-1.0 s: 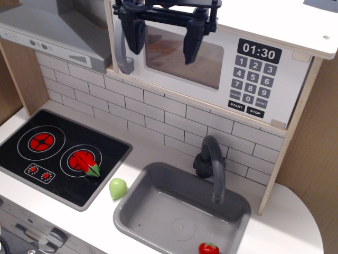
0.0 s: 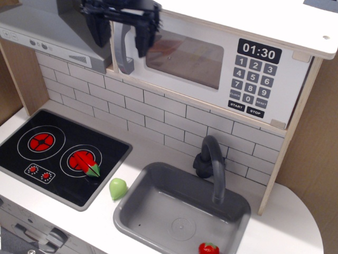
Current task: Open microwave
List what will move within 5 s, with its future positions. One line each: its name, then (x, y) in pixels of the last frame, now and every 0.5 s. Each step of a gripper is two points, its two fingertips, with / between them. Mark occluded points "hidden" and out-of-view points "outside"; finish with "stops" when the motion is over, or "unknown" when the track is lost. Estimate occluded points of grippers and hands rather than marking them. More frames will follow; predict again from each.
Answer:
white microwave door: (205, 66) (205, 66) (205, 66) (205, 66) (204, 66) (200, 71) (196, 76) (196, 76) (196, 76) (196, 77) (195, 87)
black robot gripper: (101, 47)/(142, 57) (98, 33)/(137, 43) (89, 34)/(126, 46) (101, 43)/(125, 52) (107, 47)/(119, 51) (99, 60)/(120, 66) (62, 67)/(96, 75) (2, 49)/(44, 56) (0, 8)/(35, 19) (45, 31)/(89, 31) (79, 65)/(122, 73)

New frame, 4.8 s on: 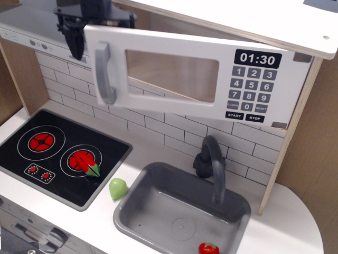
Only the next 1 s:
white microwave door: (195, 78) (194, 101) (193, 124)
black robot gripper: (78, 60)/(120, 68) (81, 72)/(124, 81) (83, 84)/(127, 95)

